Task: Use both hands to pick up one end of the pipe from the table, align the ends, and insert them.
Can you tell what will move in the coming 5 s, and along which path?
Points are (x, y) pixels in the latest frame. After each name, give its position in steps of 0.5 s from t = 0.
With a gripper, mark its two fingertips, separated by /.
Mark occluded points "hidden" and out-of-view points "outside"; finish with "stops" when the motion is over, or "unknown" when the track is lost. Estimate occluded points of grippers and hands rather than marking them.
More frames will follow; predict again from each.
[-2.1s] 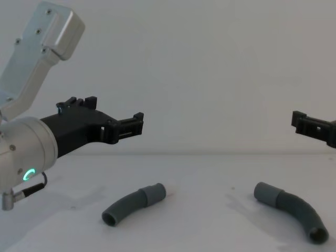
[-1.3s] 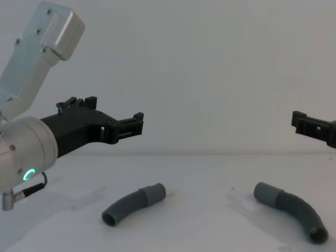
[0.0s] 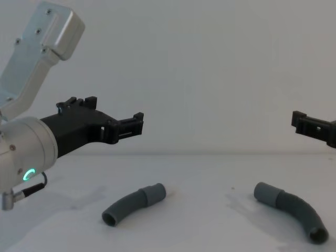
robot's left gripper: (96, 101)/(140, 119) (96, 101)/(140, 119) (97, 101)/(140, 119) (103, 121)/(145, 139) (110, 143)/(148, 166) (114, 155)/(149, 179) (120, 161)/(154, 183) (122, 168)/(156, 188) (122, 172)/(155, 192) (126, 175)/(159, 195) (129, 178)/(162, 198)

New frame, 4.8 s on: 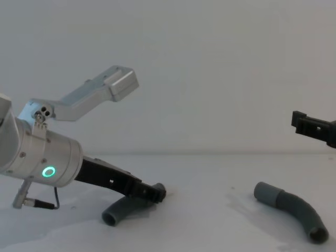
robot's left gripper: (128, 177)/(161, 197) (130, 181)/(162, 200) (130, 184)/(162, 203) (129, 189)/(163, 207) (129, 192)/(162, 208) (131, 194)/(160, 208) (132, 195)/(158, 207) (134, 197)/(156, 207) (135, 197)/(155, 206) (136, 198)/(153, 206) (138, 199)/(151, 205)

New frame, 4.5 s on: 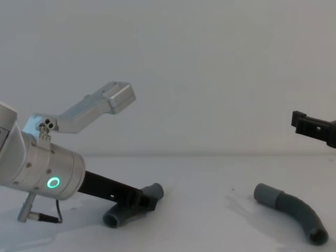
robot's right gripper: (295, 114)/outside (295, 114)/outside (295, 114)/outside (295, 114)/outside (290, 119)/outside (283, 145)/(327, 134) (276, 163)/(319, 153) (268, 175)/(309, 166) (269, 189)/(309, 178) (271, 201)/(311, 190) (273, 206)/(313, 196)

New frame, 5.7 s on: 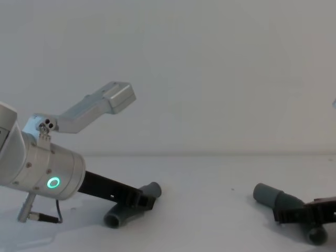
gray hose with white connector: (136, 202) (136, 202) (136, 202) (136, 202) (135, 200) (130, 175) (138, 156) (145, 157) (143, 162) (141, 166) (146, 168)
gray hose with socket: (295, 208) (293, 209) (296, 208) (297, 207) (298, 205) (299, 182) (299, 161) (303, 159) (313, 167) (321, 172) (320, 180)
robot's left gripper: (138, 199)/(150, 205) (138, 199)/(150, 205) (138, 199)/(150, 205) (138, 199)/(150, 205) (137, 196)/(149, 202) (133, 171)/(144, 177) (144, 153)/(154, 161) (155, 155)/(162, 164) (154, 162)/(159, 172) (153, 166)/(156, 176) (156, 172)/(159, 182)
robot's right gripper: (274, 211)/(314, 201) (278, 213)/(310, 204) (287, 211)/(299, 207) (291, 210)/(298, 208) (291, 207)/(298, 205) (290, 180)/(296, 178) (289, 159)/(294, 157) (296, 157)/(299, 154) (310, 170)/(311, 164) (320, 178)/(319, 171) (329, 187)/(328, 178)

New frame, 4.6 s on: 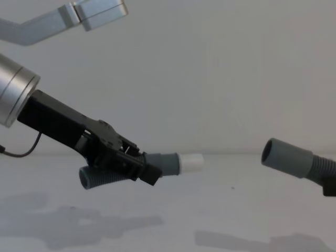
gray hose with white connector: (141, 166) (147, 168) (153, 169) (157, 170) (158, 172) (159, 175) (162, 175) (166, 174) (169, 173) (172, 172) (174, 173)
gray hose with socket: (322, 173) (320, 182) (317, 190) (310, 196) (301, 197) (296, 197) (294, 196) (292, 195) (291, 194) (290, 192) (289, 191)
robot's left gripper: (153, 168)/(157, 179) (158, 172)/(160, 183) (166, 172)/(167, 183) (170, 171)/(171, 182) (171, 175)/(172, 186) (172, 177)/(173, 187) (175, 176)/(176, 186) (178, 176)/(179, 185) (180, 176)/(181, 185) (183, 175)/(184, 184) (189, 174)/(189, 183)
robot's right gripper: (322, 180)/(321, 172) (329, 190)/(328, 180) (319, 200)/(319, 189) (304, 203)/(304, 193) (293, 203)/(294, 193) (289, 203)/(290, 193) (287, 203)/(288, 194) (285, 201)/(286, 192) (284, 197)/(285, 188) (283, 196)/(284, 187) (281, 196)/(282, 187)

